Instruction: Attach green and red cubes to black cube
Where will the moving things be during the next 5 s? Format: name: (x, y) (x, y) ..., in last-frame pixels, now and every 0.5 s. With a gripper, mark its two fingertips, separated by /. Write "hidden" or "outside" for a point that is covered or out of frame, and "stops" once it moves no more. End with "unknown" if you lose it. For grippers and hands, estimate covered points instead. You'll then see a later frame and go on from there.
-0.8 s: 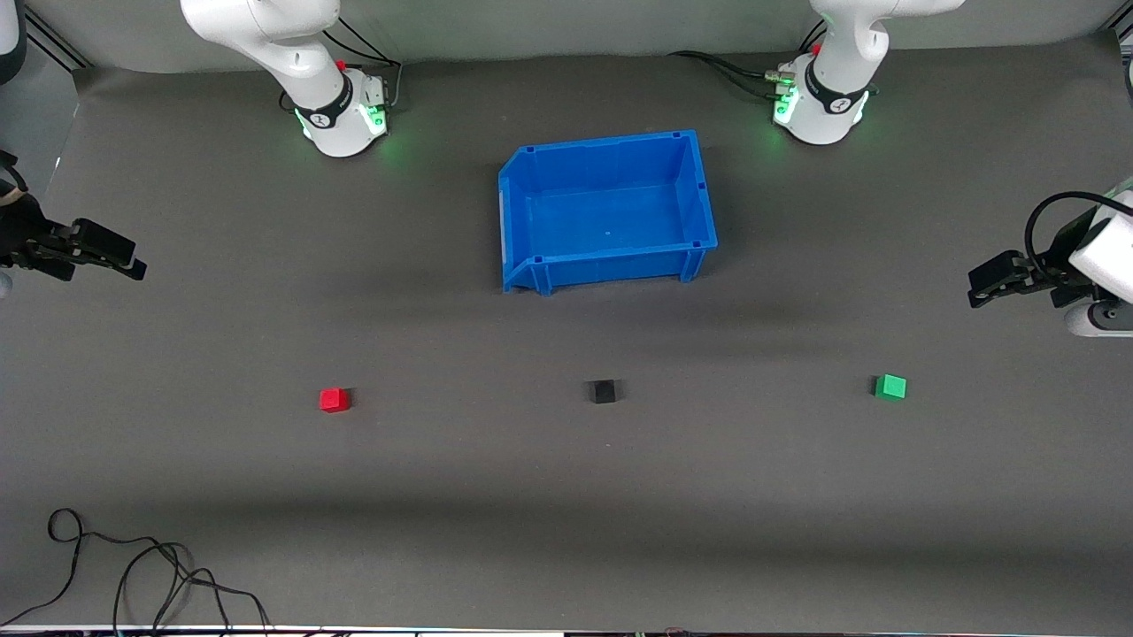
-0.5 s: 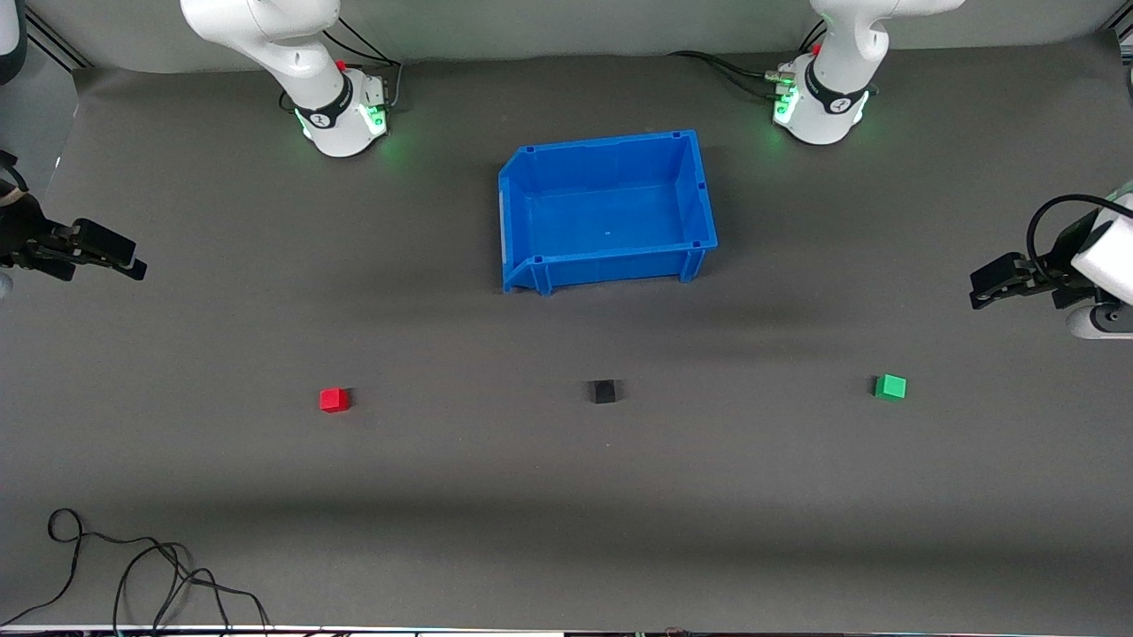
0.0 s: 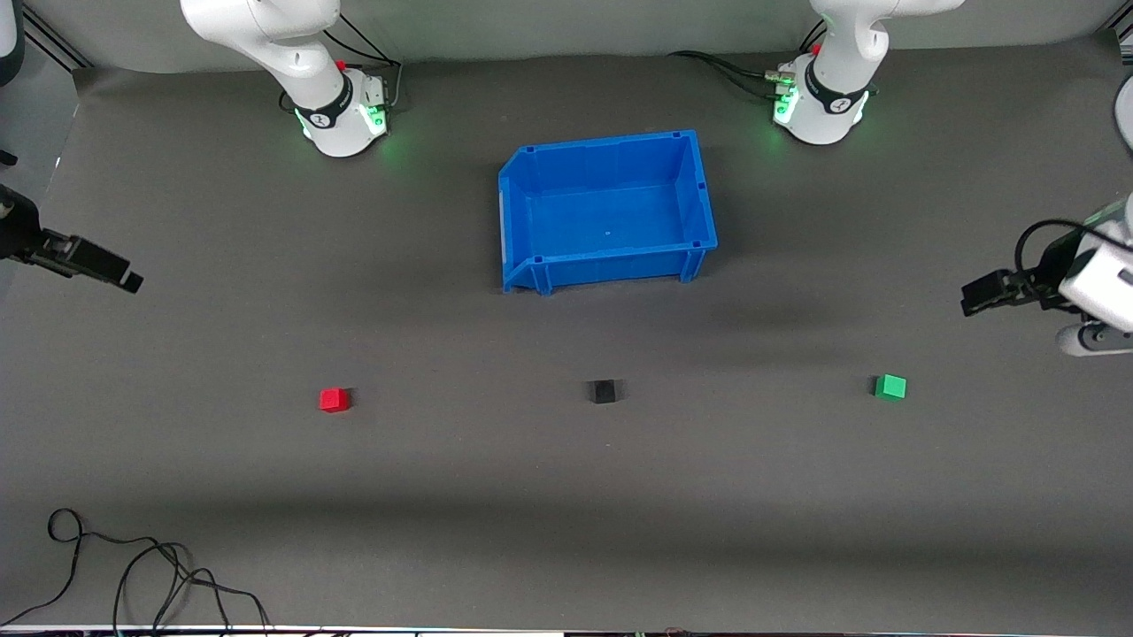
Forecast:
red cube: (335, 400) (335, 400) (335, 400) (335, 400) (335, 400) (335, 400) (335, 400) (355, 410) (417, 410) (503, 398) (551, 393)
green cube: (890, 386) (890, 386) (890, 386) (890, 386) (890, 386) (890, 386) (884, 394) (856, 406) (790, 405) (705, 390) (652, 381)
robot's left gripper: (968, 310)/(1040, 304) (958, 353)/(1011, 330) (931, 382)/(962, 342) (912, 401)/(920, 359) (906, 405)/(913, 364) (896, 404)/(902, 374) (891, 408)/(894, 391) (880, 420)/(881, 400) (802, 414)/(800, 394) (714, 400)/(711, 381) (652, 384)/(649, 366)
robot's right gripper: (78, 272)/(137, 285) (131, 285)/(148, 337) (196, 299)/(197, 361) (275, 344)/(272, 396) (313, 364)/(311, 409) (322, 371)/(319, 415) (327, 382)/(325, 413) (334, 398)/(332, 418) (410, 403)/(408, 424) (505, 387)/(505, 408) (549, 382)/(550, 402)

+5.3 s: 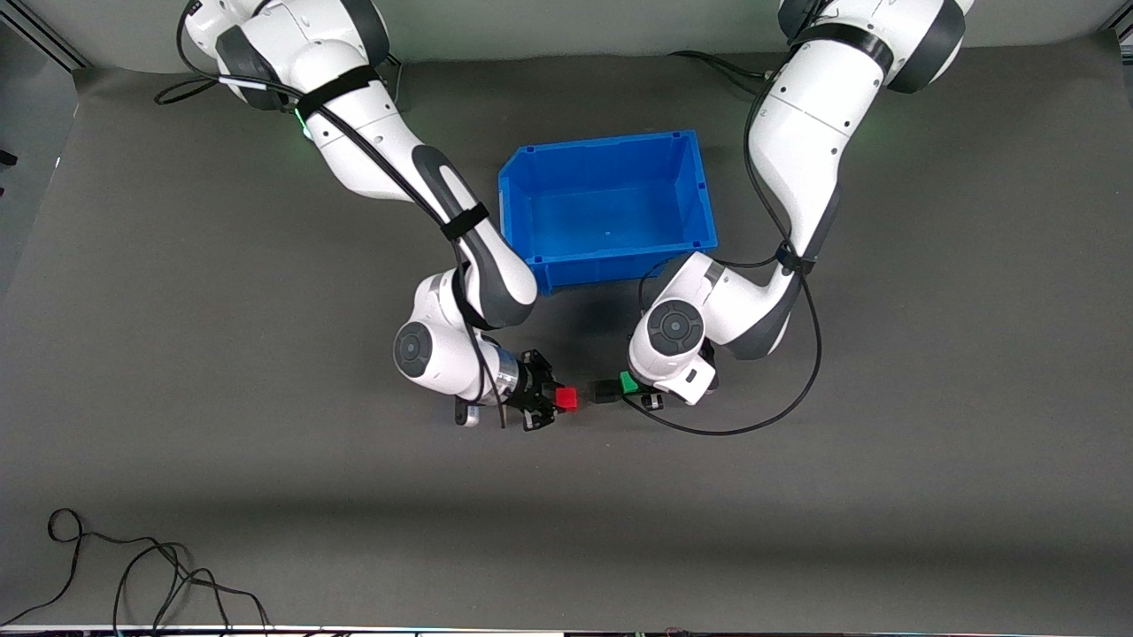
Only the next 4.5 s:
red cube: (565, 398) (575, 396) (586, 393) stops
robot's left gripper: (641, 389)/(638, 372) (636, 394)/(632, 376) (637, 412)/(629, 371) (671, 429)/(670, 378) (805, 437)/(816, 380) (880, 412)/(915, 364) (930, 340)/(991, 317) (951, 318)/(1023, 315) (962, 301)/(1037, 299) (960, 301)/(1035, 299)
robot's right gripper: (559, 390)/(560, 410) (580, 387)/(581, 407) (581, 379)/(583, 411) (547, 381)/(551, 431) (415, 343)/(436, 396) (262, 308)/(300, 353) (119, 286)/(175, 309) (54, 292)/(118, 298) (68, 289)/(135, 290) (70, 289)/(137, 290)

